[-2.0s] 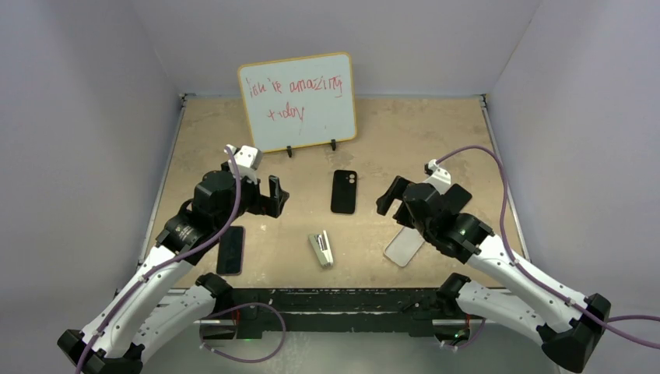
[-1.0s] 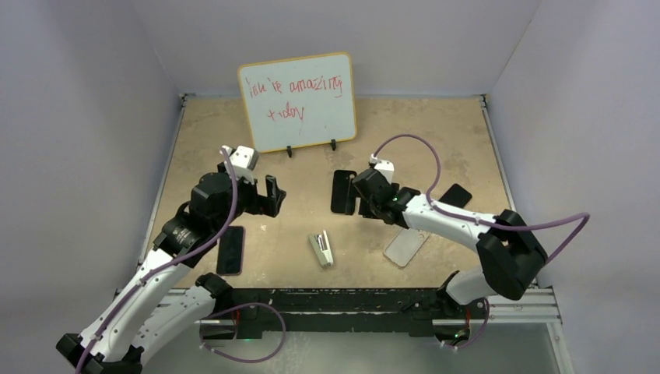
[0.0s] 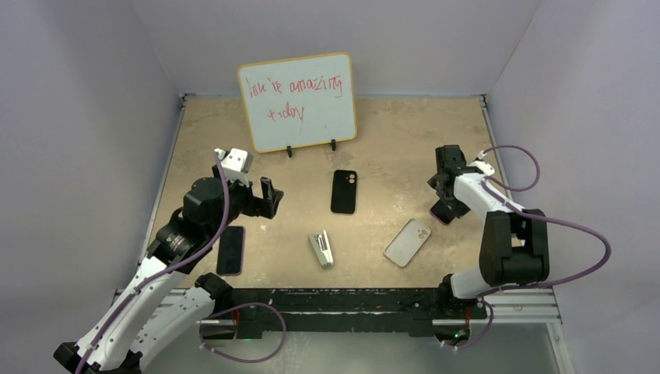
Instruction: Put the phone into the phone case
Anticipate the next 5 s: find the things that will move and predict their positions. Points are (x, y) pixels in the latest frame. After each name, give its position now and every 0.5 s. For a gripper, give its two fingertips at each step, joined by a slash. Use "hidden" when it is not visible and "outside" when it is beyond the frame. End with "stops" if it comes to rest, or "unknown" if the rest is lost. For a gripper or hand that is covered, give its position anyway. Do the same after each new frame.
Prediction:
purple-edged black phone: (451, 204) (450, 204) (444, 203) (417, 197) (399, 193) (382, 196) (352, 204) (340, 218) (337, 218) (334, 186) (326, 167)
robot's left gripper: (251, 182)/(282, 192) (251, 182)/(282, 192) (252, 183)/(282, 192) (252, 184)/(282, 192) (275, 194)/(300, 196) (298, 185)/(316, 183) (311, 171)/(326, 170) (320, 199)/(329, 196) (326, 206)/(326, 206) (318, 177)/(319, 177) (305, 166)/(306, 165)
robot's right gripper: (441, 189)/(460, 211) (441, 194)/(460, 214) (438, 196)/(454, 211) (405, 193)/(425, 202) (388, 191)/(408, 195) (373, 197)/(393, 197) (346, 212)/(363, 202) (337, 227)/(351, 211) (336, 226)/(350, 210) (336, 204)/(357, 197) (327, 187)/(337, 194)

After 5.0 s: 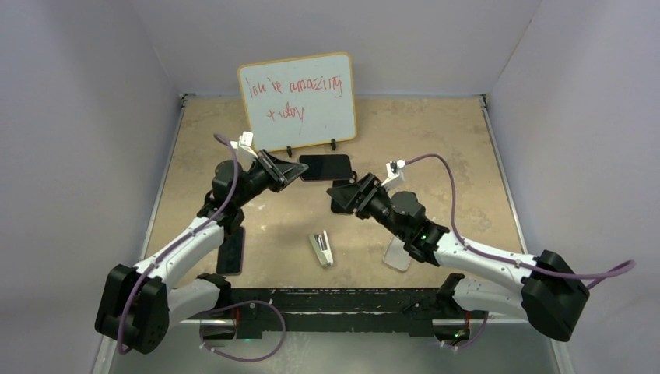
purple-edged black phone: (326, 167) (323, 165) (321, 163) (350, 159) (357, 163) (352, 173) (348, 183) (345, 189) stops
robot's left gripper: (305, 166)/(306, 165) (301, 168)/(301, 167) (299, 171)/(299, 170) (293, 184)/(301, 172) (284, 177)/(306, 172) (301, 181)/(317, 176) (313, 191)/(326, 186) (322, 199)/(334, 195) (330, 197)/(338, 194) stops
robot's right gripper: (328, 190)/(339, 196) (317, 169)/(323, 178) (317, 168)/(318, 169) (342, 165)/(342, 166) (359, 166)/(359, 166) (351, 176)/(352, 176) (348, 184)/(349, 184) (348, 192)/(349, 192) (347, 189)/(354, 192) (349, 190)/(350, 190) (348, 190)/(348, 190)

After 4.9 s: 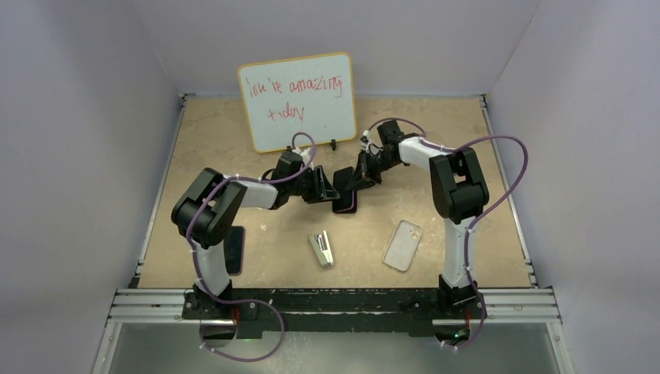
purple-edged black phone: (345, 190) (348, 191) (348, 191) (347, 191) (345, 192) (343, 194) (341, 194) (339, 193) (336, 192) (331, 190) (329, 189)
black phone case: (345, 192) (348, 192) (348, 192) (347, 192) (345, 192) (343, 194) (341, 194) (339, 193) (336, 192) (331, 190) (329, 189)
robot's left gripper: (333, 198)/(339, 196) (333, 200)/(339, 198) (330, 201)/(336, 199) (333, 198)/(339, 196) (335, 199)/(339, 198) (330, 203)/(336, 201) (326, 198)/(333, 195) (327, 197)/(330, 196) (324, 198)/(325, 197) stops
robot's right gripper: (348, 190)/(348, 190) (348, 189)/(355, 191) (357, 183)/(364, 185) (357, 188)/(361, 189) (353, 191)/(355, 191) (347, 195)/(357, 197) (340, 192)/(358, 197) (334, 185)/(349, 193) (334, 180)/(345, 189) (326, 184)/(335, 191) (332, 191)/(334, 192)

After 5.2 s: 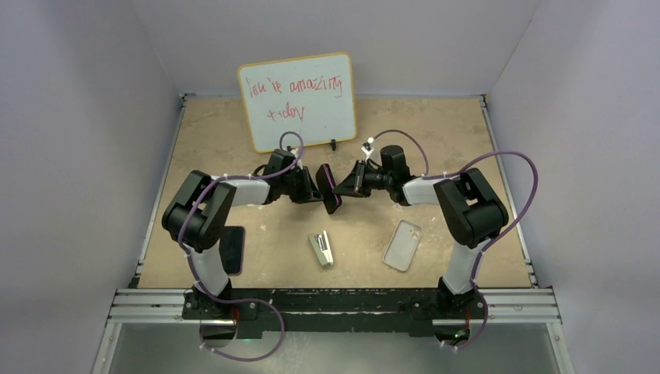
purple-edged black phone: (329, 189) (331, 189) (335, 186) (338, 175) (337, 169) (338, 174) (333, 180) (331, 189) (330, 200) stops
black phone case: (329, 189) (331, 189) (335, 186) (338, 175) (337, 169) (338, 174) (333, 180) (331, 189) (330, 200) stops
robot's left gripper: (320, 199)/(322, 198) (320, 198)/(323, 197) (305, 183)/(318, 178) (315, 190)/(321, 185) (321, 181)/(322, 179) (324, 181)/(324, 184) (326, 181)/(326, 183) (327, 190)/(327, 191) (325, 201)/(325, 202) stops
robot's right gripper: (333, 191)/(334, 192) (335, 195)/(336, 195) (340, 193)/(340, 193) (344, 185)/(345, 185) (343, 181)/(343, 181) (344, 185)/(344, 185) (339, 190)/(339, 190) (338, 195)/(340, 191) (336, 185)/(339, 181) stops

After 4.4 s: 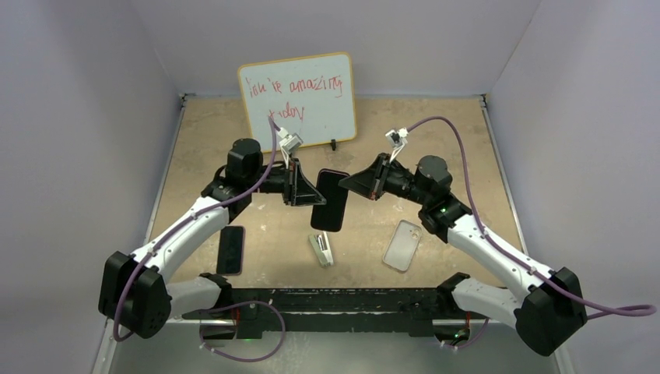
purple-edged black phone: (330, 200) (329, 201) (327, 201) (327, 205) (328, 209) (328, 212) (333, 205) (352, 194) stops
black phone case: (330, 200) (329, 201) (327, 201) (327, 205) (328, 209) (328, 212) (333, 205) (352, 194) stops
robot's left gripper: (324, 197)/(325, 198) (322, 203)/(322, 205) (322, 200)/(322, 201) (314, 187)/(319, 191) (311, 175)/(319, 180) (317, 183)/(317, 183) (291, 177)/(311, 181) (254, 202)/(284, 201) (227, 214)/(258, 206) (218, 223)/(248, 215) (218, 232)/(247, 221)
robot's right gripper: (341, 181)/(341, 181) (337, 187)/(344, 182) (329, 192)/(334, 190) (333, 194)/(333, 193) (333, 201)/(333, 201) (332, 202)/(333, 202) (337, 197)/(338, 197) (357, 184)/(357, 185) (352, 185)/(358, 187) (350, 167)/(369, 176) (375, 194)/(398, 210)

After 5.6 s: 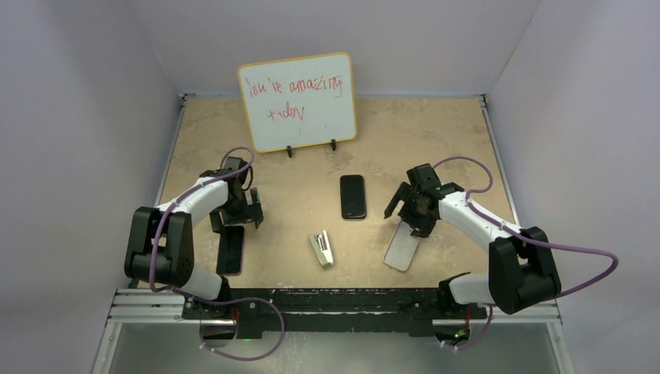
black smartphone: (231, 250) (231, 250) (231, 250) (231, 250) (231, 250) (231, 250) (231, 250) (231, 250) (231, 250) (245, 243) (261, 234)
robot's left gripper: (226, 233)/(256, 226) (221, 231)/(251, 225) (229, 229)/(257, 223) (235, 187)/(262, 181) (208, 145)/(241, 134) (202, 160)/(235, 146) (192, 235)/(199, 227) (206, 252)/(209, 248) (216, 252)/(216, 251) (229, 250)/(229, 249) (237, 233)/(238, 232)
robot's right gripper: (387, 217)/(411, 232) (386, 218)/(410, 233) (377, 218)/(399, 230) (349, 211)/(370, 217) (295, 218)/(312, 219) (246, 237)/(261, 237) (247, 240)/(262, 241) (244, 238)/(257, 240) (233, 238)/(247, 240) (238, 230)/(252, 230) (255, 218)/(276, 212)

